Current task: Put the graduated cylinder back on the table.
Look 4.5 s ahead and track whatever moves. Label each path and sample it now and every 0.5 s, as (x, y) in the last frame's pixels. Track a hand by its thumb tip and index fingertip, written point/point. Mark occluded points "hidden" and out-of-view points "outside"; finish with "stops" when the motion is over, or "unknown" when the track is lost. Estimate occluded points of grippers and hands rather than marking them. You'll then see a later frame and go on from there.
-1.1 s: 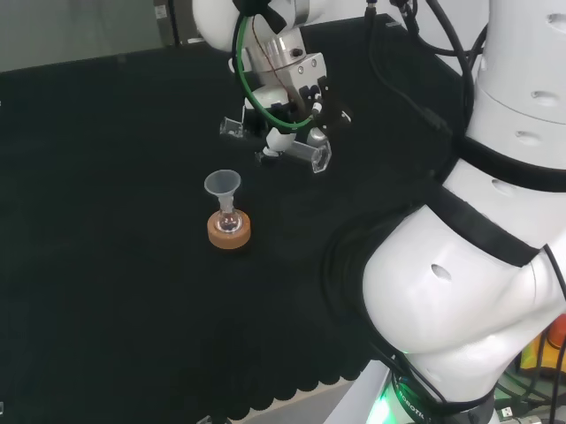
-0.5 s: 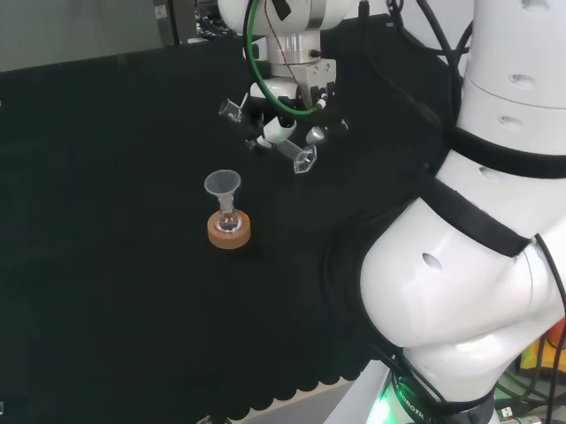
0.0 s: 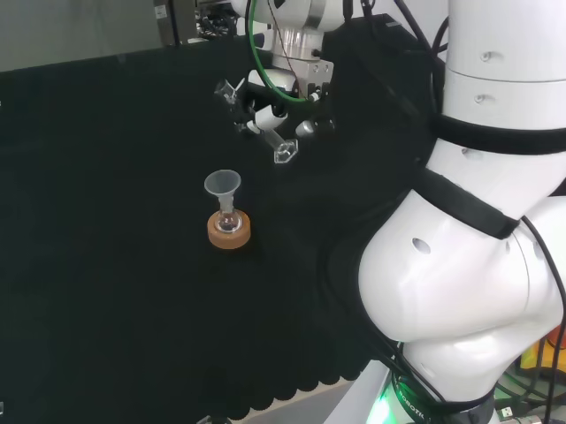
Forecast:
clear graduated cylinder: (255, 121) (243, 107) (235, 104) (231, 107) (228, 110) (231, 111) (233, 112) (236, 112) stops
five-fingered robot hand: (240, 127)/(235, 98) (227, 110)/(227, 84) (221, 106)/(221, 81) (218, 109)/(219, 84) (216, 111)/(218, 87) (218, 113)/(220, 88) (221, 112)/(222, 89) (226, 110)/(224, 89) (230, 108)/(225, 88) (234, 94)/(228, 67)

